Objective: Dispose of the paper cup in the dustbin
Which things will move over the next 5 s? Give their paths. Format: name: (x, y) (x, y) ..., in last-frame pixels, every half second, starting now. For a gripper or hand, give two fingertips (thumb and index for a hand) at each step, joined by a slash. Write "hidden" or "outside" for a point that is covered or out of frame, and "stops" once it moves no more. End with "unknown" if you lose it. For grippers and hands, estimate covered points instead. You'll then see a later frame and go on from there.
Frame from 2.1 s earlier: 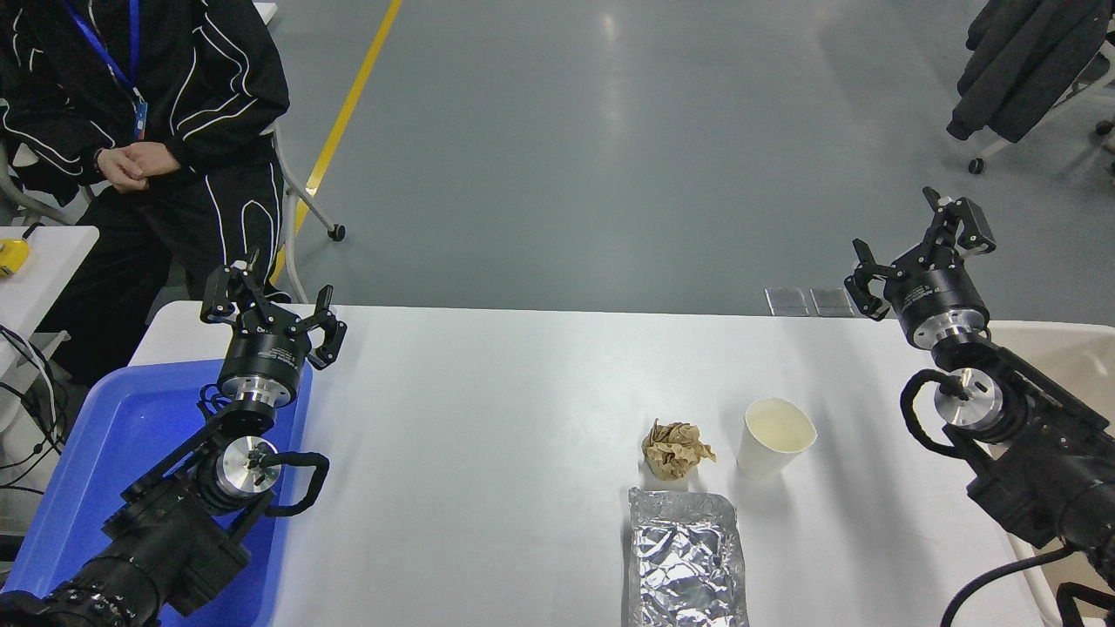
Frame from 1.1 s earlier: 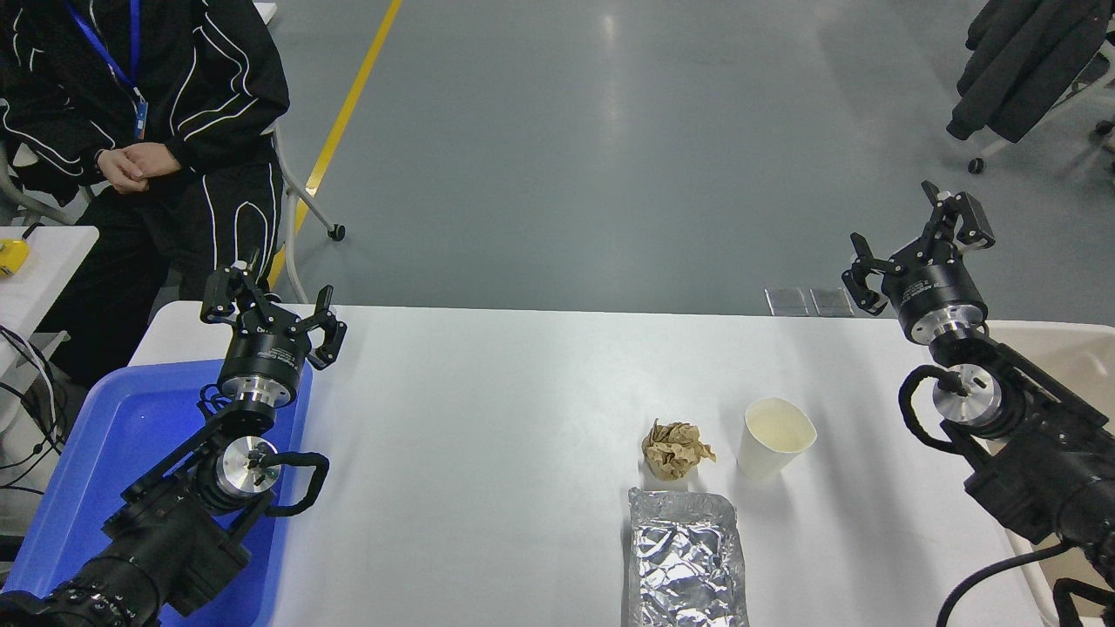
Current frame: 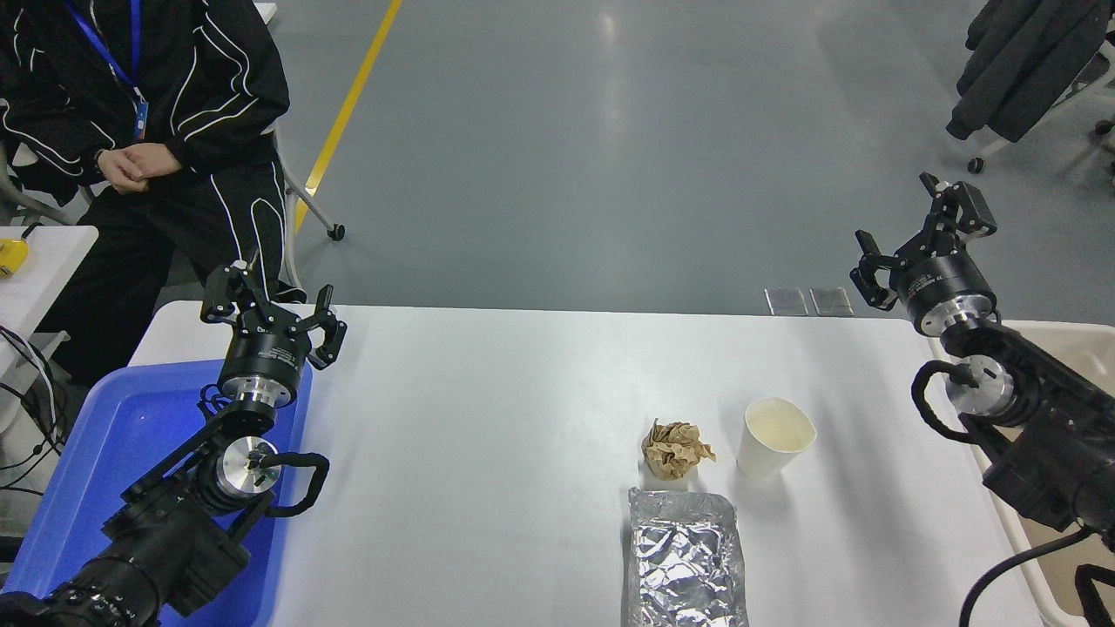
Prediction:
white paper cup: (775, 437) (775, 437) (775, 437) (775, 437) (775, 437) (775, 437) (775, 437) (775, 435) (777, 428) (739, 384) (749, 262)
robot's right gripper: (934, 177)/(871, 227) (822, 102)/(819, 168) (728, 202)/(779, 217) (702, 330)/(754, 302) (737, 387)/(783, 349) (759, 416)/(804, 379) (767, 428)/(810, 395) (778, 425)/(792, 414) (784, 419)/(784, 419) (755, 384)/(755, 384) (761, 269)/(761, 269)

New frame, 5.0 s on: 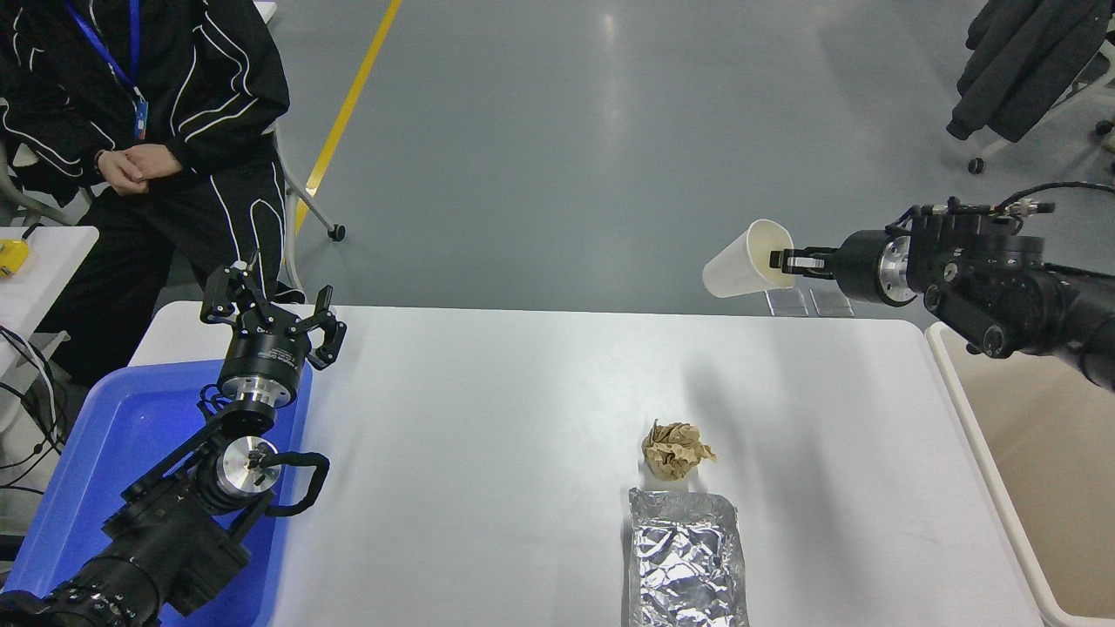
white paper cup: (749, 260) (887, 194) (1049, 246) (1112, 334) hidden (1084, 468) hidden hidden hidden hidden hidden
human hand on the right: (118, 152)/(113, 169) (120, 152)/(115, 169) (120, 152)/(115, 169) (74, 103)/(69, 118) (4, 54)/(0, 70) (18, 109)/(16, 131) (84, 139)/(81, 158) (91, 156)/(89, 175) (97, 150)/(97, 171) (105, 146)/(106, 167) (109, 151)/(109, 172)
robot's right gripper: (762, 266)/(762, 266) (906, 197)/(906, 197) (1091, 266)/(1091, 266) outside outside (1100, 464)/outside (1102, 433)/outside (1105, 271)/(1108, 340) (1050, 104)/(1012, 180) (1018, 4)/(945, 81) (916, 135)/(854, 190)

